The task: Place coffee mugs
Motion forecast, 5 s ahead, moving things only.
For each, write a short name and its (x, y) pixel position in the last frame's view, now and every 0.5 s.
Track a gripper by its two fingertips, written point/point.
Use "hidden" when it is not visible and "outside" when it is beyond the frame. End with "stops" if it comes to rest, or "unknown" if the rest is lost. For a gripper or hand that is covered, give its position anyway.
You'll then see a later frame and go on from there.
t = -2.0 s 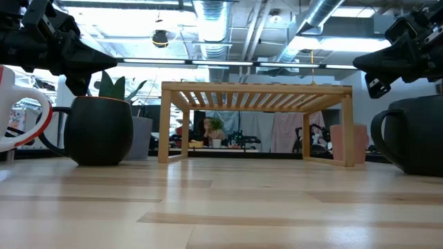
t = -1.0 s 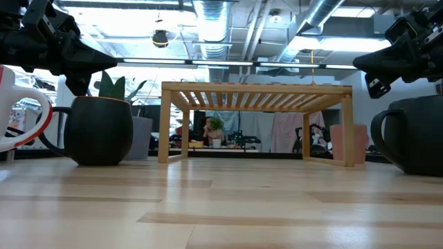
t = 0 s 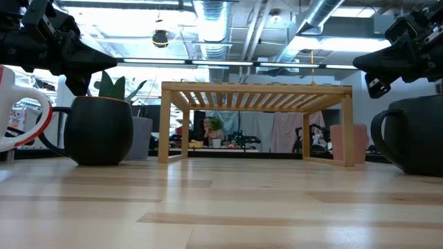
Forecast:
dark grey mug: (422, 136) (422, 136) (422, 136) (422, 136) (422, 136) (422, 136) (418, 113) (384, 70) (316, 43) (302, 70) (297, 72)
robot's right gripper: (356, 63)/(354, 65) (348, 32)/(345, 37) outside/(341, 14) (407, 49)/(401, 68) (427, 95)/(419, 101) (433, 118)/(424, 119) outside outside (306, 28)/(306, 29) (298, 71)/(299, 71) (296, 75)/(298, 76)

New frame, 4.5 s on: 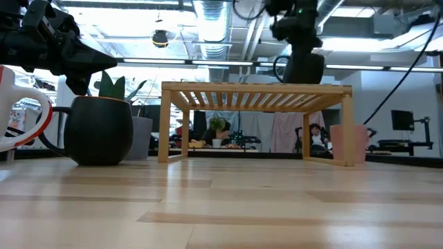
dark grey mug: (302, 70) (297, 72) (293, 74) (290, 75) stops
robot's right gripper: (298, 71)/(299, 71) (296, 75)/(298, 76) (293, 75)/(296, 77) (293, 75)/(297, 77) (287, 68)/(292, 70) (288, 68)/(293, 70) (283, 54)/(288, 56) (299, 27)/(303, 31) (328, 32)/(333, 35) (347, 58)/(356, 57) (357, 81)/(365, 79)

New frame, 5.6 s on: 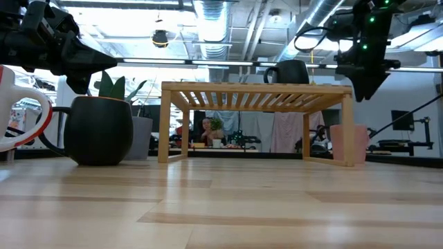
robot's right gripper: (357, 102)/(365, 100) (344, 99)/(355, 98) (335, 94)/(347, 95) (331, 83)/(342, 84) (336, 102)/(346, 102) (357, 108)/(363, 107) (356, 106)/(356, 106) (350, 110)/(348, 110) (361, 120)/(359, 120) (358, 128)/(356, 127) (352, 128)/(351, 128)

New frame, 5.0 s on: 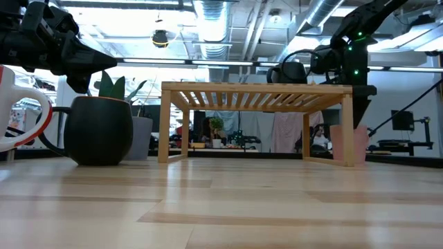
pink mug: (349, 144) (350, 144) (356, 139) (361, 109) (347, 72) (327, 62) (318, 68) (312, 70) stops
robot's right gripper: (352, 128)/(351, 128) (353, 128)/(353, 128) (359, 119)/(359, 119) (366, 88)/(366, 88) (353, 44)/(353, 44) (334, 36)/(333, 36) (322, 53)/(322, 53) (316, 53)/(315, 53) (314, 50)/(312, 51) (331, 20)/(330, 25) (354, 26)/(351, 33)

